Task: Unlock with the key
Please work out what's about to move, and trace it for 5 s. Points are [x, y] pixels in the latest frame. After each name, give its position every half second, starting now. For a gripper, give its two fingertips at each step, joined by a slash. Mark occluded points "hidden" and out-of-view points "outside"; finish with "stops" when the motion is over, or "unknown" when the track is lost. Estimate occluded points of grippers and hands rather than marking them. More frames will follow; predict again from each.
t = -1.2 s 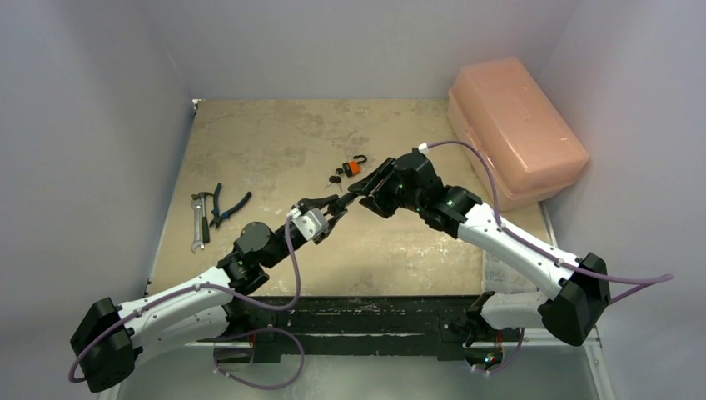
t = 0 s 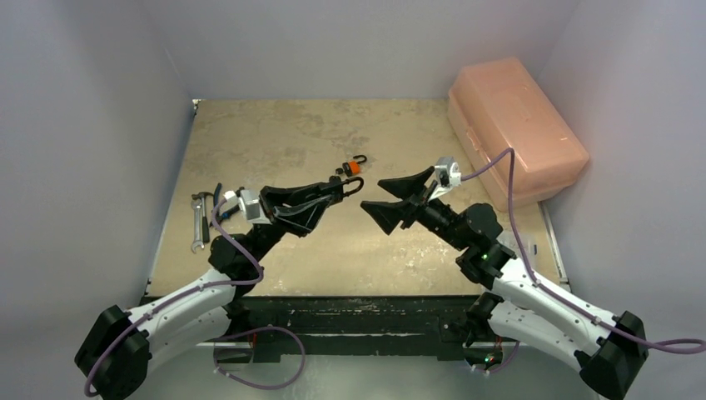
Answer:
black padlock with key: [343, 189] [347, 207] [347, 205] [343, 203] [340, 201] [346, 210] [330, 230] stops
robot's left gripper: [324, 184]/[330, 194] [333, 200]/[335, 212] [333, 198]/[335, 208] [336, 190]/[336, 197] [331, 210]/[329, 214] [312, 204]/[305, 218] [269, 180]/[295, 189] [263, 193]/[296, 200] stops
robot's right gripper: [363, 202]/[379, 181] [361, 207]/[370, 187] [359, 201]/[361, 197] [362, 188]/[365, 184] [357, 197]/[360, 193] [356, 208]/[359, 204] [334, 229]/[336, 226] [332, 223]/[335, 220] [339, 229]/[341, 227] [336, 240]/[340, 232] [325, 257]/[339, 230]

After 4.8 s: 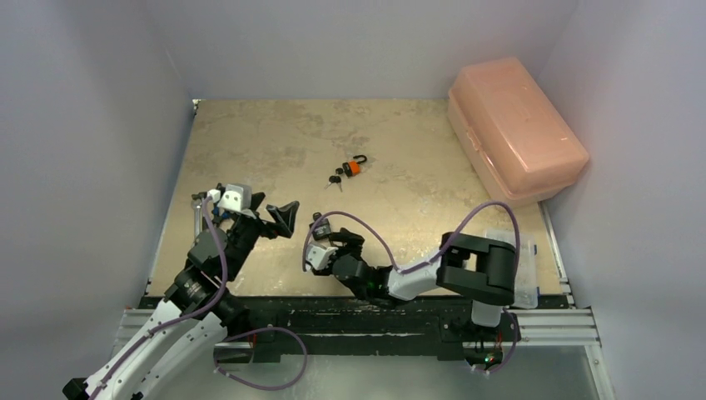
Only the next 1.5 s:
robot's right gripper: [329, 249]/[340, 228] [321, 257]/[340, 228] [351, 222]/[383, 201] [395, 210]/[426, 202]

